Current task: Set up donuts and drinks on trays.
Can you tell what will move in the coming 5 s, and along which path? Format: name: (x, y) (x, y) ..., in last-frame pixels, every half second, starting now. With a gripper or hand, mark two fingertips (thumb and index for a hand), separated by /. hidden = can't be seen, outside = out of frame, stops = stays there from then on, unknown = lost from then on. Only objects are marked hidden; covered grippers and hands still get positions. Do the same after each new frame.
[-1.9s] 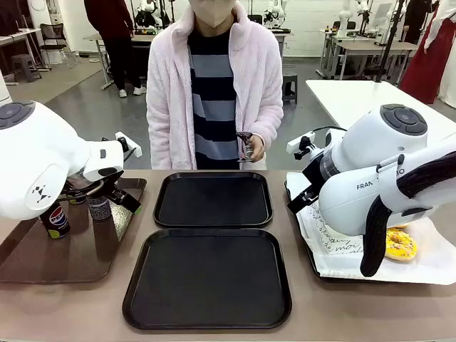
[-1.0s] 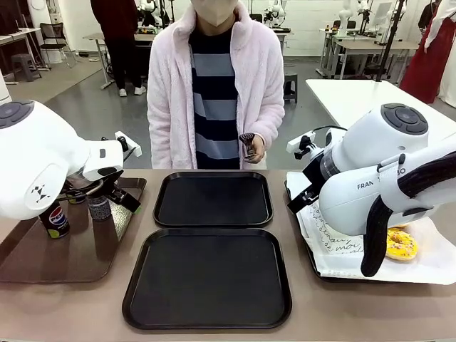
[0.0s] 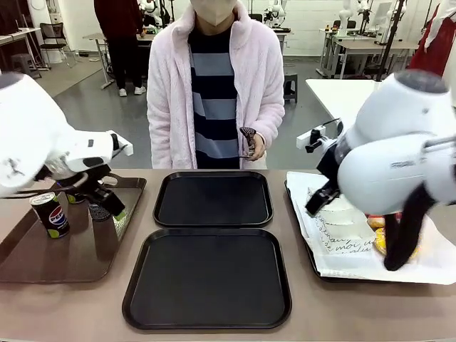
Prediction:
metal tongs: (249, 143) (248, 141) (248, 140) (248, 140) (249, 142) (288, 143) (345, 145) (404, 157) (403, 161) (388, 157) (349, 153)
chocolate sprinkle donut: hidden hidden (375, 197) (375, 197) (375, 197) (375, 197) (375, 197) (375, 197) (374, 196) (371, 181) (349, 154)
hand on the left: outside outside outside outside outside outside outside outside (175, 168)/(167, 171) (204, 150)/(198, 156) (288, 177)/(292, 180)
hand on the right: (251, 140)/(252, 157) (250, 139)/(252, 156) (250, 139)/(252, 156) (251, 139)/(252, 156) (253, 141)/(254, 157) (294, 139)/(300, 152) (351, 136)/(364, 147) (403, 148)/(417, 157) (401, 152)/(414, 163) (388, 149)/(401, 155) (341, 148)/(352, 156)
robot's left gripper: (119, 217)/(96, 201) (90, 204)/(66, 184) (93, 206)/(69, 191) (51, 162)/(42, 178) outside outside outside outside outside outside (33, 162)/(4, 171)
robot's right gripper: (335, 196)/(311, 214) (378, 191)/(355, 217) (387, 204)/(360, 217) (449, 182)/(441, 156) outside outside outside stops

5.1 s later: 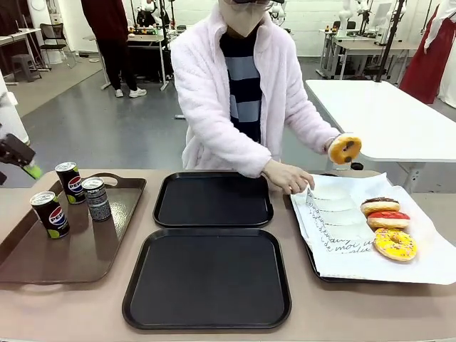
black Pepsi can: (50, 214) (50, 214) (50, 214) (50, 214) (50, 214) (50, 214) (50, 215) (48, 210) (33, 185) stops
metal tongs: (341, 152) (318, 136) (275, 140) (251, 146) (257, 140) (259, 135) (256, 137) (250, 142) (247, 143) (253, 143) (276, 142)
chocolate sprinkle donut: (344, 149) (310, 126) (247, 140) (214, 157) (217, 185) (246, 259) (252, 283) stops
white printed paper holder: (331, 195) (290, 173) (235, 169) (211, 170) (216, 198) (245, 268) (250, 290) stops
hand on the left: (307, 185)/(313, 187) (273, 161)/(274, 175) (218, 155)/(221, 170) (194, 155)/(199, 170) (196, 182)/(199, 196) (223, 252)/(225, 272) (207, 234)/(208, 253) (166, 159)/(169, 166) (161, 152)/(167, 157) (165, 152)/(169, 157) (201, 159)/(203, 165)
hand on the right: (331, 148)/(341, 157) (318, 139)/(322, 150) (282, 139)/(286, 148) (260, 143)/(264, 150) (258, 142)/(258, 156) (257, 133)/(257, 149) (254, 135)/(253, 151) (249, 144)/(247, 157) (247, 146)/(244, 159) (253, 147)/(252, 159) (271, 145)/(271, 158)
robot's left gripper: (36, 172)/(4, 179) (48, 194)/(14, 196) (56, 200)/(22, 201) (62, 206)/(27, 206) (64, 206)/(30, 207) (63, 211)/(36, 211) (60, 213)/(43, 213) (61, 211)/(40, 211) (47, 184)/(24, 184) (44, 176)/(20, 177) (44, 178)/(20, 178)

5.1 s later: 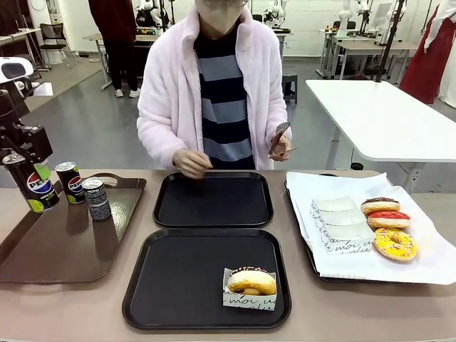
black Pepsi can: (31, 182) (64, 202) (132, 228) (147, 239) (162, 250) (173, 259) stops
metal tongs: (281, 141) (292, 138) (295, 138) (333, 147) (371, 156) (401, 165) (380, 155) (310, 136) (269, 131) (262, 134) (275, 138)
chocolate glazed donut: (380, 207) (380, 207) (380, 207) (380, 207) (380, 207) (379, 208) (360, 183) (284, 147) (233, 143) (219, 156) (234, 185)
white printed paper holder: (335, 209) (335, 209) (329, 202) (286, 185) (243, 169) (208, 155) (211, 157) (216, 162) (216, 166) (213, 169) (232, 194)
hand on the left: (209, 161)/(212, 167) (302, 195)/(311, 196) (313, 194)/(313, 203) (271, 175)/(271, 187) (229, 157)/(228, 170) (196, 143)/(195, 157) (199, 144)/(199, 158) (203, 149)/(203, 162) (202, 152)/(203, 166) (200, 153)/(200, 167) (217, 181)/(219, 195)
hand on the right: (276, 145)/(276, 157) (285, 135)/(286, 150) (286, 135)/(289, 150) (326, 142)/(333, 155) (365, 149)/(377, 160) (397, 156)/(412, 165) (380, 141)/(392, 148) (317, 127)/(325, 135) (277, 130)/(281, 140) (267, 137)/(270, 149) (274, 138)/(272, 151)
robot's left gripper: (44, 178)/(20, 178) (78, 199)/(54, 194) (144, 230)/(122, 220) (186, 244)/(165, 233) (191, 250)/(171, 240) (187, 262)/(164, 249) (189, 260)/(161, 244) (189, 251)/(158, 235) (175, 199)/(138, 186) (176, 202)/(138, 189) (168, 195)/(131, 185)

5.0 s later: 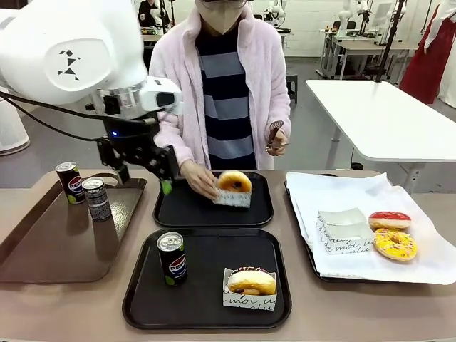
black Pepsi can: (96, 199) (96, 199) (96, 199) (96, 199) (96, 199) (96, 199) (96, 199) (96, 199) (97, 199) (93, 190) (82, 168)
metal tongs: (275, 138) (272, 136) (262, 139) (249, 140) (250, 143) (269, 143) (290, 139) (300, 138) (303, 140) (340, 149) (404, 166)
chocolate glazed donut: (234, 185) (247, 200) stops
white printed paper holder: (232, 194) (245, 208) stops
white printed paper holder: (341, 222) (341, 222) (341, 222) (341, 222) (341, 222) (341, 222) (341, 222) (330, 210) (275, 174) (212, 147) (205, 147)
hand on the left: (217, 181)/(219, 195) (215, 180)/(218, 191) (195, 158)/(195, 164) (174, 144)/(172, 150) (174, 147)/(173, 152) (198, 145)/(195, 151) (266, 177)/(267, 183) (311, 197)/(318, 207) (262, 160)/(266, 177) (199, 136)/(203, 149) (192, 136)/(195, 149)
hand on the right: (274, 138)/(272, 151) (271, 138)/(269, 151) (261, 141)/(258, 153) (249, 143)/(246, 155) (249, 142)/(247, 155) (261, 139)/(261, 153) (281, 136)/(279, 150) (293, 134)/(289, 149) (298, 136)/(297, 151) (334, 142)/(344, 154) (399, 154)/(416, 164)
robot's left gripper: (168, 195)/(131, 185) (117, 154)/(81, 153) (113, 146)/(76, 147) (112, 148)/(75, 149) (102, 170)/(67, 170) (107, 180)/(72, 182) (110, 188)/(77, 190) (113, 195)/(80, 198) (110, 195)/(86, 197) (107, 195)/(86, 196) (94, 161)/(71, 161)

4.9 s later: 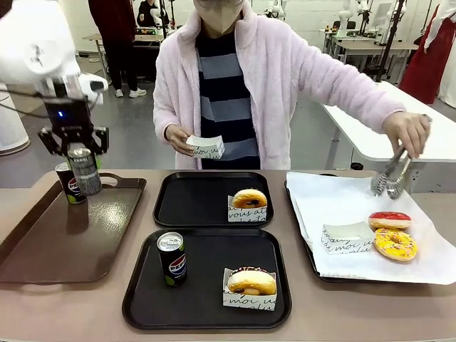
black Pepsi can: (85, 171) (75, 160) (86, 162) (126, 167) (155, 172) (151, 173) (135, 173) (112, 172) (89, 171) (91, 172) (106, 174)
metal tongs: (400, 161) (413, 178) (388, 160) (299, 130) (258, 133) (266, 126) (265, 124) (256, 124) (248, 125) (251, 124) (262, 125)
red glazed donut: (390, 221) (389, 218) (365, 194) (268, 136) (221, 146) (233, 165) (239, 175) (241, 178) (244, 181) stops
white printed paper holder: (205, 147) (206, 149) (211, 154) (216, 159) (221, 160) (234, 175) (241, 182) (243, 185) (246, 187) stops
white printed paper holder: (348, 238) (348, 238) (348, 238) (348, 238) (348, 238) (348, 238) (348, 238) (348, 238) (348, 238) (348, 238) (343, 230)
hand on the left: (192, 136)/(195, 149) (193, 136)/(196, 150) (198, 141)/(200, 156) (201, 144)/(204, 160) (206, 147)/(209, 161) (220, 166)/(224, 177) (212, 167)/(216, 177) (191, 156)/(194, 164) (169, 145)/(171, 152) (171, 138)/(173, 145) (197, 142)/(198, 150)
hand on the right: (395, 148)/(414, 157) (408, 167)/(423, 181) (390, 151)/(401, 160) (307, 124)/(314, 131) (264, 131)/(268, 138) (271, 129)/(270, 140) (268, 129)/(265, 142) (259, 131)/(256, 144) (250, 133)/(247, 145) (253, 133)/(250, 145) (263, 132)/(260, 145)
robot's left gripper: (98, 169)/(75, 170) (88, 156)/(64, 156) (95, 158)/(71, 158) (139, 163)/(118, 161) (171, 171)/(152, 168) (177, 177)/(159, 174) (101, 165)/(83, 162) (90, 168)/(73, 165) (92, 167)/(74, 164) (100, 168)/(83, 165) (119, 174)/(103, 169)

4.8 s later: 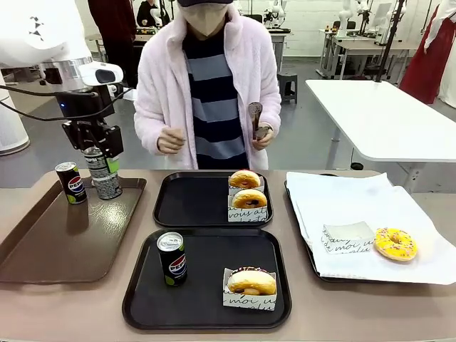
black Pepsi can: (103, 172) (110, 176) (118, 180) (125, 183) (92, 181) (59, 179) (54, 177) (55, 177) (77, 173) (93, 173) (97, 172)
metal tongs: (258, 124) (269, 126) (280, 128) (291, 130) (328, 162) (365, 193) (370, 201) (304, 143) (258, 123) (261, 118) (273, 117)
yellow sprinkle donut: (395, 244) (395, 244) (395, 244) (395, 244) (395, 244) (395, 245) (391, 242) (285, 148) (220, 125) (209, 137) (220, 177)
white printed paper holder: (348, 238) (335, 218) (322, 198) (309, 177) (257, 159) (206, 140) (195, 140) (205, 141) (209, 141) (211, 150) (224, 188)
hand on the left: (182, 136)/(183, 143) (219, 151)/(221, 160) (256, 166)/(258, 176) (293, 180)/(296, 192) (242, 158)/(245, 169) (190, 136)/(193, 146) (180, 133)/(183, 145) (190, 132)/(194, 143) (192, 128)/(198, 140) (192, 137)/(198, 149) (204, 174)/(209, 189)
hand on the right: (259, 132)/(256, 145) (268, 131)/(266, 145) (277, 131)/(275, 145) (286, 130)/(284, 145) (325, 158)/(317, 168) (363, 186)/(350, 190) (369, 196)/(355, 196) (309, 144)/(310, 153) (267, 124)/(273, 133) (264, 124)/(264, 135) (270, 125)/(265, 139)
robot's left gripper: (112, 171)/(96, 167) (132, 175)/(117, 171) (153, 179)/(137, 175) (133, 182)/(118, 179) (58, 177)/(47, 172) (61, 176)/(50, 171) (64, 174)/(51, 169) (64, 175)/(52, 170) (82, 173)/(71, 167) (104, 171)/(94, 164) (109, 171)/(98, 164)

